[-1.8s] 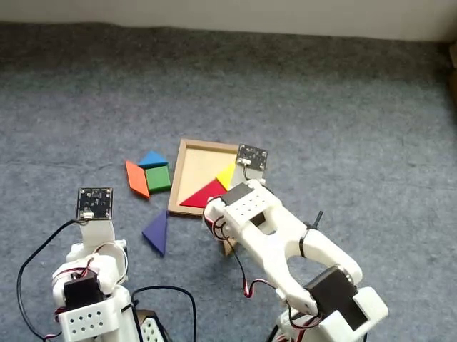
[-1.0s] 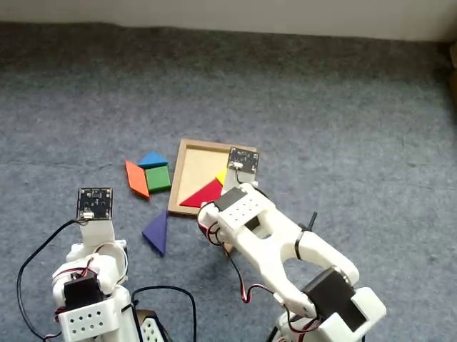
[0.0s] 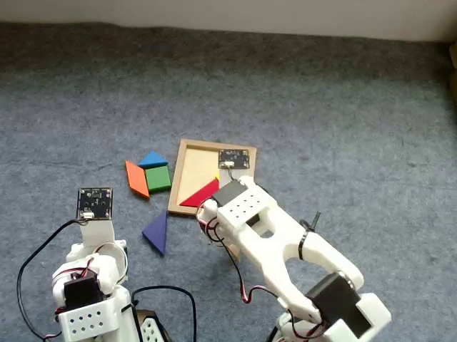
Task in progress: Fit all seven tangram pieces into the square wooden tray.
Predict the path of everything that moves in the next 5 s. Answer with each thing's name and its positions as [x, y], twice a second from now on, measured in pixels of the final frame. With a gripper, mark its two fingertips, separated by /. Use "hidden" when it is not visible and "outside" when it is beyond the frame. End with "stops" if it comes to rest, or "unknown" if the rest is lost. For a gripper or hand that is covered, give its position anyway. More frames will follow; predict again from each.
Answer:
tan small triangle: [232, 245] hidden hidden hidden hidden hidden hidden hidden [236, 153] stops
right gripper: [224, 243]/[240, 243] [221, 220]/[235, 215] [218, 196]/[229, 188] [215, 181]/[225, 170] [212, 178]/[223, 167] [209, 175]/[221, 164] [225, 167]/[238, 155] [207, 175]/[233, 161] [177, 198]/[209, 183] [148, 198]/[181, 184] [141, 192]/[173, 179]

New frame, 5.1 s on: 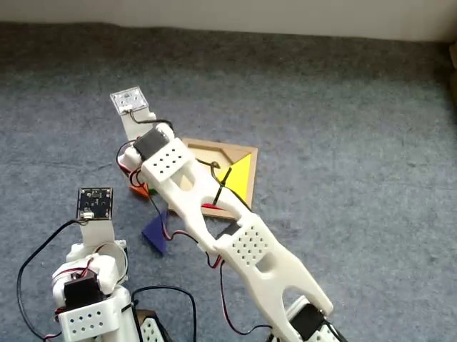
green square: [159, 181] [159, 181] hidden hidden hidden hidden hidden [201, 167] hidden hidden hidden
right gripper: [140, 191]/[172, 178] [140, 192]/[172, 181] [142, 197]/[173, 186] [144, 194]/[174, 185] [149, 192]/[175, 183] [149, 187]/[174, 177] [161, 165]/[187, 155] [191, 176]/[212, 161] [195, 177]/[216, 162] [199, 178]/[220, 163] [204, 180]/[224, 164]

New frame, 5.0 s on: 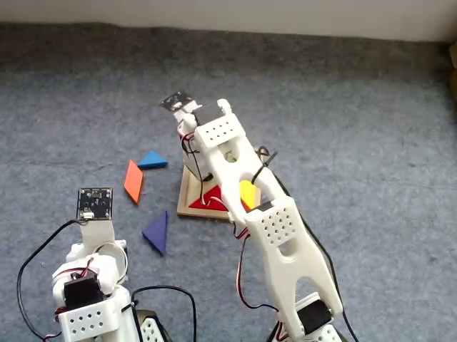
left gripper: [100, 251]/[109, 251] [100, 251]/[109, 251] [100, 251]/[109, 251] [100, 251]/[109, 251] [100, 251]/[109, 251] [100, 251]/[109, 251] [100, 251]/[109, 251] [100, 251]/[109, 251] [100, 250]/[109, 250] [88, 233]/[96, 233] [65, 212]/[74, 212]
right gripper: [204, 180]/[224, 164] [211, 170]/[231, 155] [206, 169]/[233, 152] [214, 170]/[234, 153] [211, 162]/[234, 147] [208, 153]/[234, 140] [216, 155]/[245, 144] [270, 200]/[297, 191] [312, 236]/[328, 234] [304, 232]/[314, 231] [299, 232]/[307, 232]

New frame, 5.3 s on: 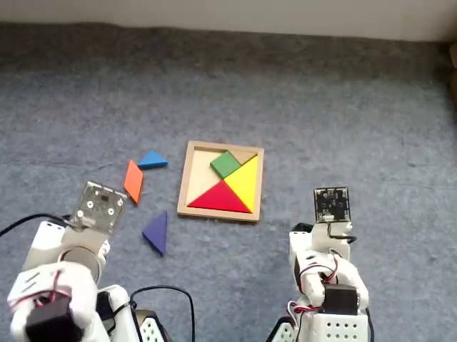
left gripper: [61, 217]/[70, 218] [88, 222]/[107, 224] [114, 227]/[145, 231] [141, 232]/[182, 237] [142, 235]/[181, 239] [146, 236]/[181, 243] [148, 237]/[179, 244] [150, 238]/[175, 245] [152, 238]/[173, 245] [151, 237]/[176, 244] [150, 236]/[179, 242]

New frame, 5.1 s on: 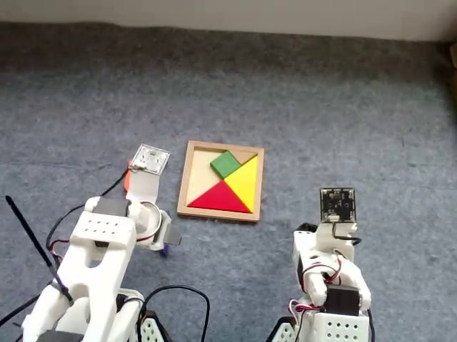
purple triangle: [161, 235] [163, 236] [164, 235] [164, 235] [164, 235] [166, 222] [169, 206] [175, 182] [192, 165] [202, 156] [202, 160]
left gripper: [150, 236]/[179, 242] [152, 237]/[173, 244] [153, 232]/[174, 238] [153, 234]/[183, 244] [153, 234]/[182, 244] [157, 221]/[180, 231] [160, 205]/[180, 215] [169, 180]/[185, 190] [186, 162]/[201, 173] [198, 150]/[211, 163] [201, 151]/[214, 163]

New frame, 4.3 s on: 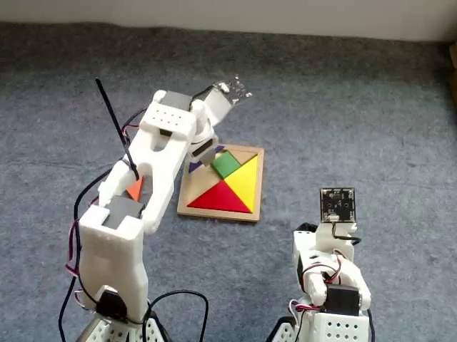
orange parallelogram: [133, 182] [133, 182] [133, 182] [133, 182] [133, 182] [133, 182] [133, 182] [132, 180] [142, 173] [177, 175] [201, 191]
blue small triangle: hidden hidden [153, 160] [153, 160] [153, 160] [153, 160] [153, 160] [157, 159] [164, 156] hidden [164, 156]
left gripper: [197, 150]/[210, 162] [200, 151]/[213, 163] [203, 151]/[216, 163] [200, 143]/[212, 155] [194, 142]/[207, 156] [142, 149]/[166, 166] [123, 171]/[148, 187] [125, 178]/[146, 191] [136, 174]/[154, 183] [171, 175]/[189, 183] [195, 189]/[212, 200]

